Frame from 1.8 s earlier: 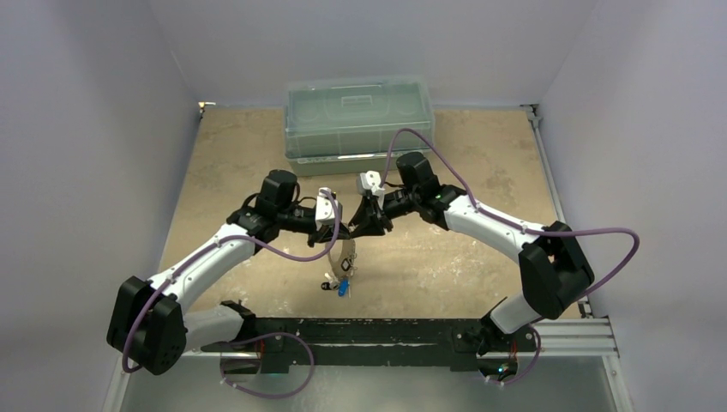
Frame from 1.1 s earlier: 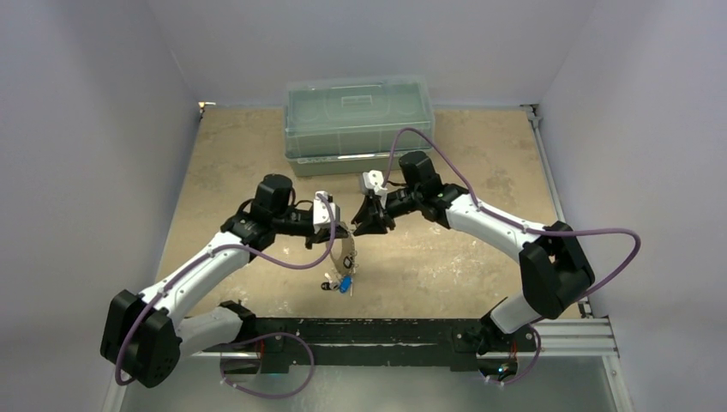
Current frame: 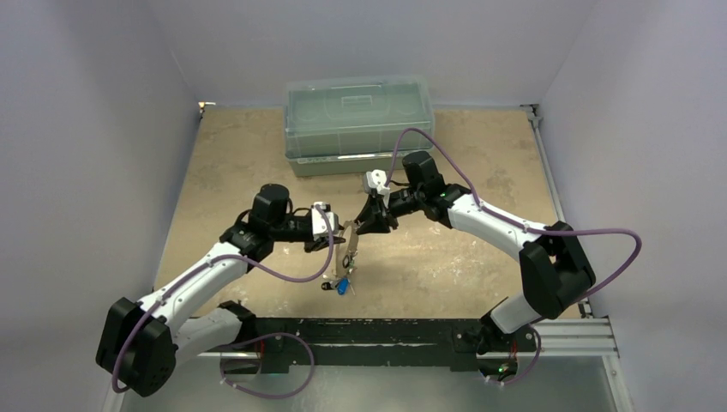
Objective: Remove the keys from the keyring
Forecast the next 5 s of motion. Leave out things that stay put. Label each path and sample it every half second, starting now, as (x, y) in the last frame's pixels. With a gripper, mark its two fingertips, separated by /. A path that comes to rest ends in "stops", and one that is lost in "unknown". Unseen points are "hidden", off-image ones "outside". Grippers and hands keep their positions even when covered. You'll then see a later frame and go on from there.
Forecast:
key with black tag: (349, 261) (349, 261) (347, 264) (344, 269) (342, 274) (341, 275) (341, 274) stops
robot's left gripper: (345, 230)/(345, 239) (356, 226)/(357, 237) (358, 232)/(358, 233) (352, 236)/(352, 237) (349, 239)/(348, 241) (345, 245)/(345, 246) (344, 247)/(344, 248) (343, 248)/(342, 249) (341, 248)/(341, 249) (341, 240)/(341, 241) (337, 241)/(337, 243)
robot's right gripper: (357, 230)/(355, 222) (357, 230)/(356, 222) (357, 230)/(356, 222) (359, 237)/(358, 229) (363, 254)/(359, 239) (358, 257)/(352, 240) (351, 259)/(345, 240) (344, 260)/(341, 252) (345, 256)/(345, 255) (349, 249)/(349, 248) (354, 246)/(354, 246)

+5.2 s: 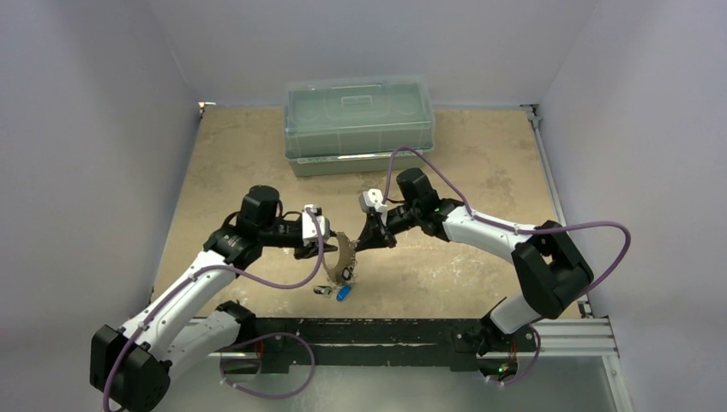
key with blue tag: (344, 292) (344, 292) (344, 292) (341, 290) (342, 290) (343, 290) (347, 288) (352, 286) stops
robot's left gripper: (337, 236)/(338, 247) (344, 236)/(344, 252) (356, 241)/(356, 247) (353, 240)/(353, 241) (355, 238)/(355, 239) (359, 234)/(360, 237) (343, 233)/(345, 248) (353, 243)/(353, 251) (356, 241)/(356, 243) (356, 237)/(356, 238) (357, 232)/(357, 232)

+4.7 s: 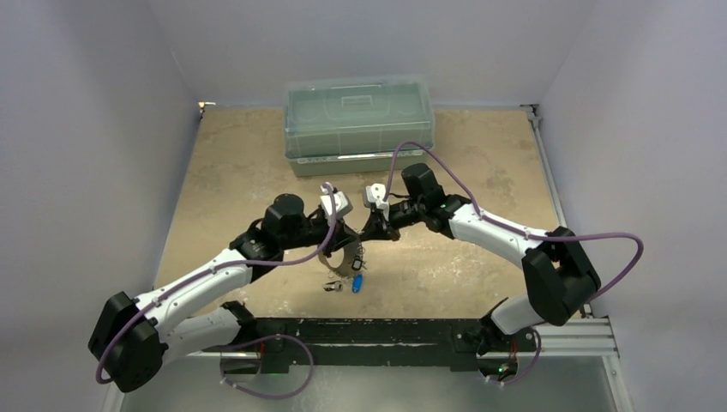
robot's left gripper: (358, 234)/(358, 235) (357, 232)/(358, 233) (347, 233)/(350, 243) (355, 243)/(355, 250) (357, 240)/(357, 248) (358, 238)/(358, 242) (357, 238)/(357, 239) (358, 235)/(359, 236) (354, 226)/(355, 226) (348, 225)/(351, 231) (343, 229)/(346, 238)

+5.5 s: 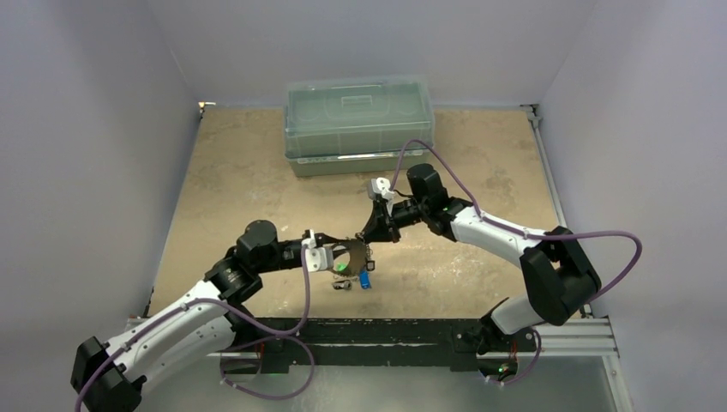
large metal keyring plate: (349, 257) (352, 255) (352, 253) (350, 250) (350, 250) (351, 251) (354, 252) stops
key with black tag: (370, 265) (370, 265) (366, 268) (363, 268) (365, 267) (367, 265) (371, 261) (364, 261) (352, 261) stops
robot's left gripper: (349, 242)/(350, 248) (358, 245)/(358, 250) (360, 235)/(362, 242) (365, 236)/(366, 244) (365, 237)/(366, 240) (365, 235)/(365, 236) (364, 231)/(364, 232) (359, 224)/(360, 224) (352, 214)/(353, 214) (355, 235)/(356, 244) (359, 242)/(357, 251)

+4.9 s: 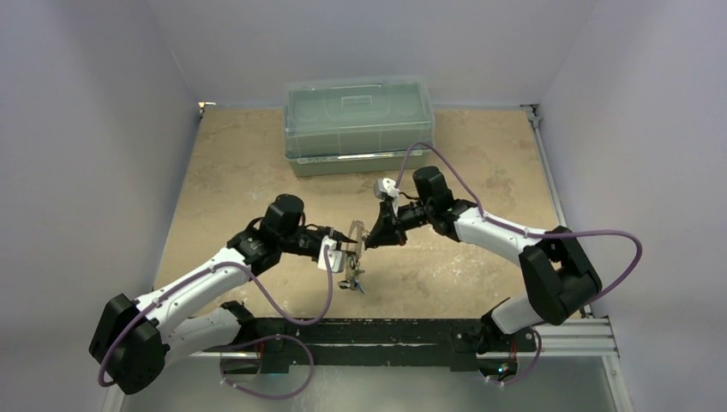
large metal keyring plate: (356, 247) (357, 248) (357, 248) (357, 249) (359, 246) (352, 254) (351, 257) (350, 259) stops
key with black head: (346, 285) (346, 285) (346, 285) (346, 287) (343, 287) (344, 290) (348, 295) (351, 299) (351, 303) stops
key with green tag: (353, 270) (353, 271) (353, 271) (352, 272) (358, 262) hidden hidden (341, 278) hidden hidden hidden
key with black tag: (353, 264) (354, 265) (354, 265) (353, 266) (353, 264) (350, 265) (361, 271) (370, 275) (366, 275) (363, 274) (360, 272)
robot's left gripper: (358, 243)/(356, 252) (363, 237)/(361, 244) (366, 236)/(364, 241) (367, 239)/(366, 240) (372, 238)/(372, 239) (373, 241)/(373, 243) (380, 249)/(380, 250) (369, 232)/(370, 232) (360, 224)/(361, 224) (349, 217)/(349, 217) (344, 229)/(345, 242)

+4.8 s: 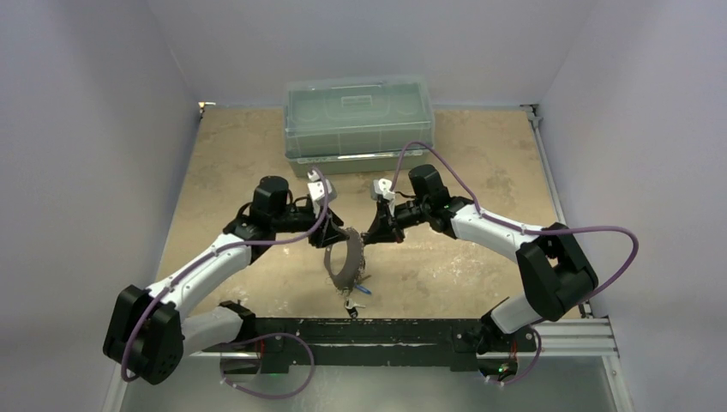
key with black head: (352, 308) (352, 307) (352, 306) (352, 306) (353, 306) (356, 307) (362, 308) stops
robot's left gripper: (345, 224)/(349, 235) (348, 235)/(347, 246) (355, 243)/(354, 249) (355, 238)/(354, 246) (361, 248)/(359, 253) (361, 249)/(361, 252) (360, 247)/(360, 248) (360, 242)/(360, 243) (363, 248)/(364, 249) stops

